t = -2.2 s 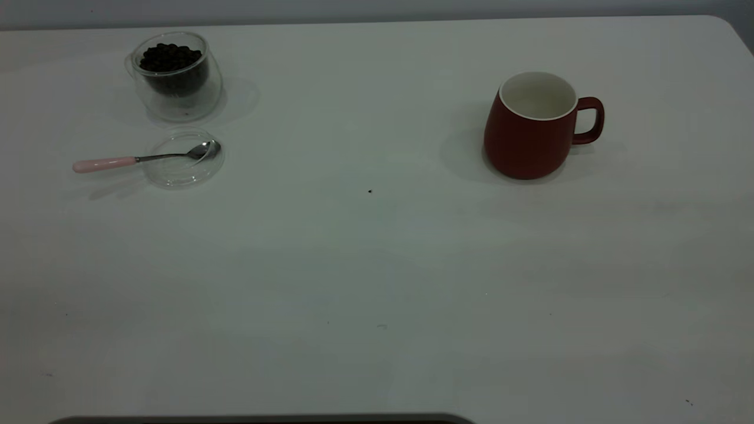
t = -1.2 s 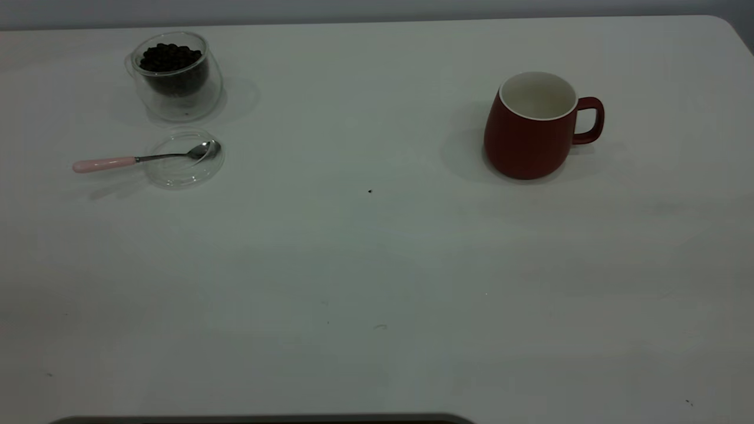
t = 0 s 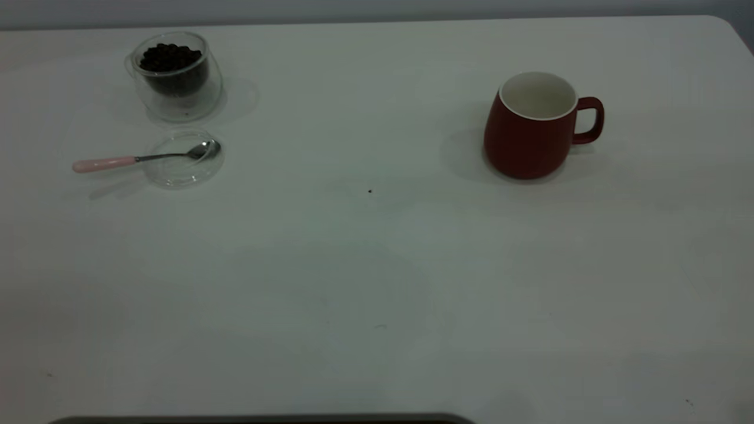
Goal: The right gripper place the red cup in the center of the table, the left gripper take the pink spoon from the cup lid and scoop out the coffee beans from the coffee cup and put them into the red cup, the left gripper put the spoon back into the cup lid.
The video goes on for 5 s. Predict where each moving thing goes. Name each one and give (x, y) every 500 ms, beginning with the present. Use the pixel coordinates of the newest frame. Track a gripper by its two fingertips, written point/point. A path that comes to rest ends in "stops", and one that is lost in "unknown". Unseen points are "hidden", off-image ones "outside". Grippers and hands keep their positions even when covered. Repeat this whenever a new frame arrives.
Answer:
red cup: (537, 125) (537, 125) (537, 125) (537, 125) (537, 125) (470, 130) (416, 133) (402, 130) stops
robot's right gripper: outside outside (735, 93)/(747, 61) (657, 143)/(661, 106) (595, 140)/(598, 101) (533, 144)/(535, 102) (432, 141)/(443, 98) (398, 97)/(416, 54) outside outside outside

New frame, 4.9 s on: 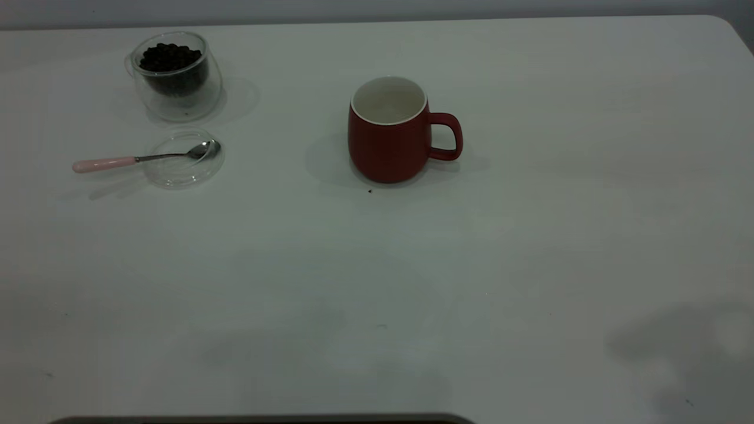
robot's left gripper: outside outside outside outside outside outside outside outside outside outside (8, 86)/(31, 33)

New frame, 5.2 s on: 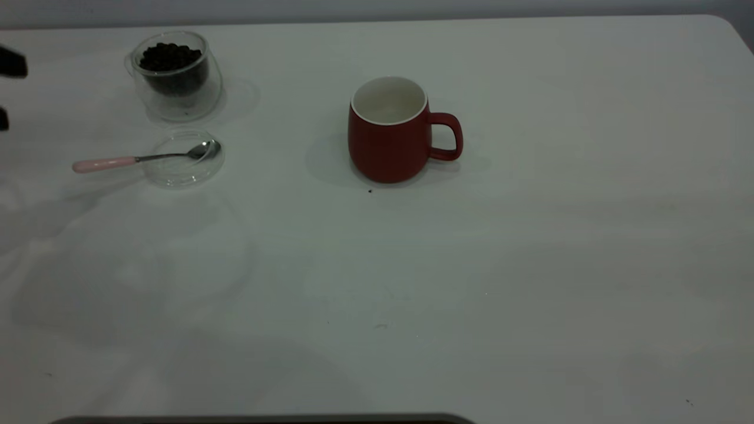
pink-handled spoon: (146, 158) (146, 158) (146, 158) (147, 157) (148, 155) (148, 154) (144, 151) (132, 137) (106, 65) (112, 11) (111, 33)
robot's left gripper: outside/(18, 66) outside/(4, 113) (22, 192)/(32, 145) (81, 189)/(92, 146) (103, 174)/(111, 136) (106, 166)/(111, 144) (108, 159)/(110, 151) (84, 143)/(86, 136) (24, 34)/(26, 28) outside (75, 31)/(79, 27)

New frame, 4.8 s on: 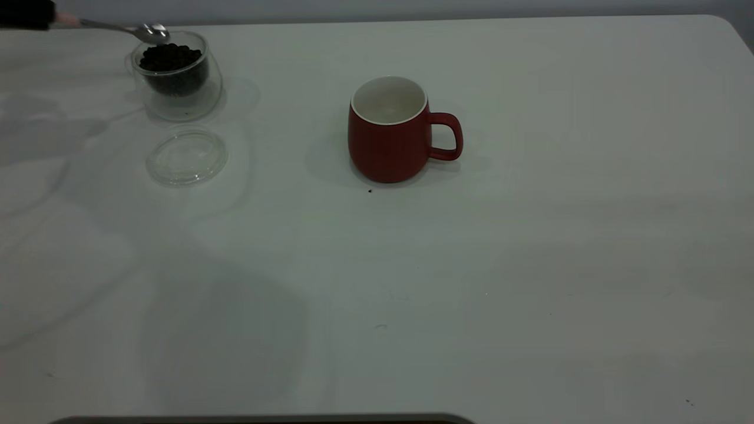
pink-handled spoon: (95, 25) (133, 44) (132, 51) (108, 58) (96, 58) (85, 55) (80, 53) (78, 50) (78, 50) (78, 44) (79, 35)
glass cup of coffee beans: (176, 77) (179, 73) (178, 74) (159, 75) stops
robot's left gripper: (45, 14)/(48, 10) (92, 36)/(97, 33) (91, 44)/(95, 39) (66, 52)/(70, 45) (52, 53)/(55, 46) (46, 62)/(47, 53) (30, 54)/(30, 45) (30, 52)/(30, 43) (29, 52)/(30, 44) (29, 43)/(29, 36) (29, 40)/(29, 31)

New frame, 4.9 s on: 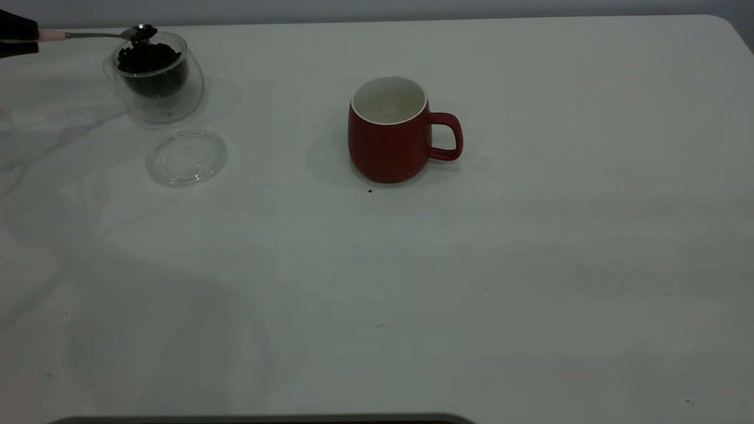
pink-handled spoon: (79, 35) (79, 35) (79, 35) (99, 27) (168, 5) (248, 14) (297, 32) (327, 58) (333, 73) (306, 60) (230, 25)
robot's left gripper: (29, 40)/(29, 31) (29, 40)/(29, 31) (30, 40)/(29, 31) (48, 26)/(48, 16) (126, 4)/outside (214, 9)/outside (259, 26)/(262, 17) (292, 60)/(295, 53) (293, 61)/(295, 58) (290, 55)/(291, 52) outside

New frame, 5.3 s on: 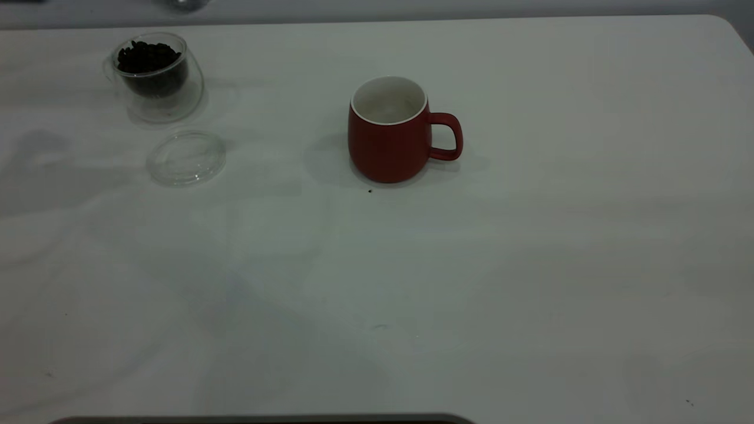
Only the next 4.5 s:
pink-handled spoon: (181, 4) (53, 95) (70, 124) (93, 137) (130, 141) (151, 143) (151, 145) (154, 152) stops
robot's left gripper: outside outside (8, 123)/(10, 114) (38, 138)/(41, 131) (95, 144)/(98, 137) (111, 144)/(114, 137) (107, 154)/(117, 131) (97, 170)/(113, 145) (27, 100)/(51, 82) outside

